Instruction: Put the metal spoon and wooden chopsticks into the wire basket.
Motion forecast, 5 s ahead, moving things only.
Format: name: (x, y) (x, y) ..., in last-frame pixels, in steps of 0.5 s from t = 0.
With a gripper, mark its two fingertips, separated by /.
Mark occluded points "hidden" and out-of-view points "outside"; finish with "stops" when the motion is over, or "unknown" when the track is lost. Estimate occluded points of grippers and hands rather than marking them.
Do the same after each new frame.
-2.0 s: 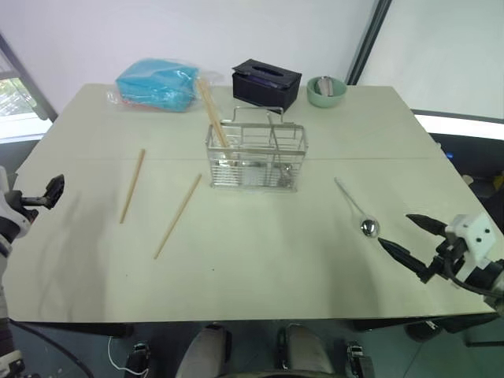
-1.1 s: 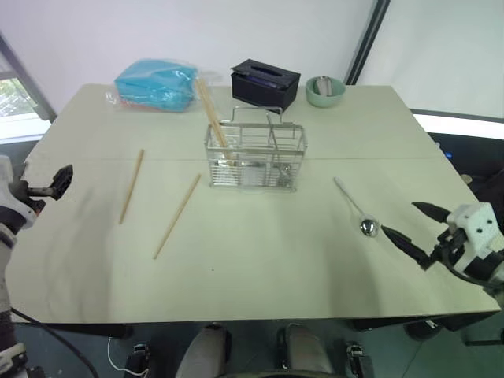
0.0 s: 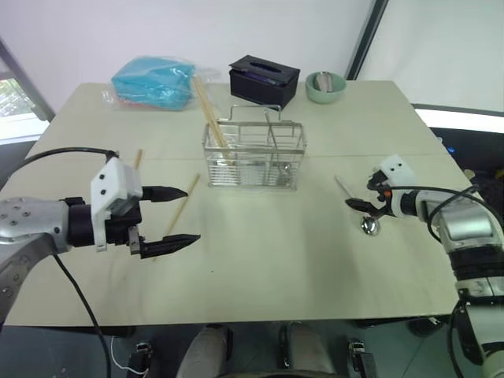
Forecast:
metal spoon: (358, 209) (358, 202) (346, 91) (295, 84) (285, 101) (287, 130) (287, 147) stops
wooden chopstick: (131, 187) (131, 187) (131, 187) (131, 187) (131, 187) (131, 187) (131, 187) (131, 186) (128, 164) (119, 65) (192, 56)
left gripper: (201, 236)/(188, 195) (202, 228)/(187, 185) (195, 183)/(175, 146) (194, 172)/(171, 135) (173, 165)/(153, 138) (138, 158)/(126, 147) (135, 170)/(128, 168) (148, 183)/(143, 180) (138, 162)/(135, 160) (114, 54)/(110, 52) (191, 37)/(187, 36)
right gripper: (345, 201)/(368, 183) (350, 197)/(357, 194) (338, 84)/(344, 81) (290, 81)/(296, 79) (282, 107)/(289, 94) (286, 150)/(295, 117) (286, 187)/(297, 145) (291, 199)/(302, 156) (294, 192)/(309, 154) (296, 188)/(313, 151) (299, 184)/(319, 151)

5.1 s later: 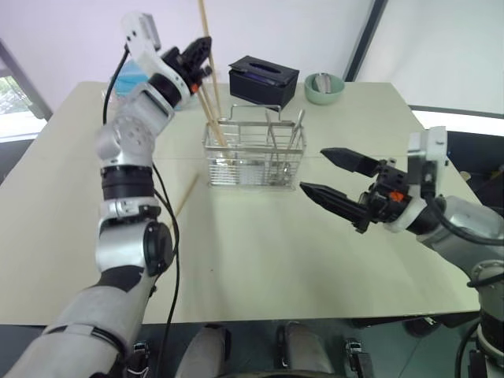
wooden chopstick: (211, 58) (230, 72) (218, 123) stops
wooden chopstick: (177, 217) (177, 217) (177, 217) (177, 217) (177, 217) (177, 217) (177, 211) (158, 172) (136, 81) (167, 40) (215, 72)
left gripper: (211, 39)/(207, 37) (233, 68)/(227, 66) (243, 69)/(213, 68) (150, 0)/(118, 0) (179, 158)/(168, 154) (199, 200)/(187, 193) (195, 192)/(190, 188) (167, 150)/(163, 148) (129, 57)/(125, 56) (159, 13)/(154, 12) (219, 34)/(210, 32)
right gripper: (299, 183)/(320, 151) (302, 170)/(324, 139) (302, 164)/(325, 133) (302, 165)/(323, 135) (295, 172)/(315, 143) (291, 183)/(312, 155) (298, 202)/(318, 172) (299, 204)/(318, 174) (304, 187)/(323, 157) (309, 171)/(331, 143) (309, 165)/(333, 138)

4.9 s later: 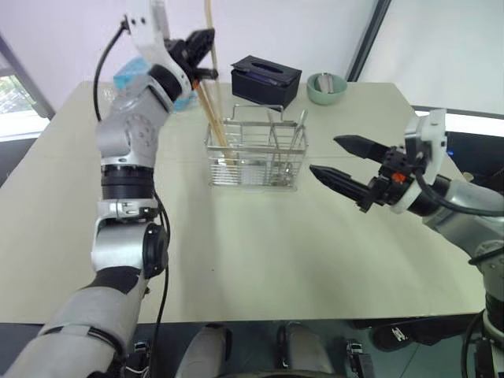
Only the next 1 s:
wooden chopstick: (214, 60) (218, 120) (218, 120)
left gripper: (214, 31)/(210, 29) (240, 45)/(207, 45) (168, 44)/(128, 28)
right gripper: (309, 166)/(333, 139) (310, 161)/(334, 134) (310, 156)/(332, 128)

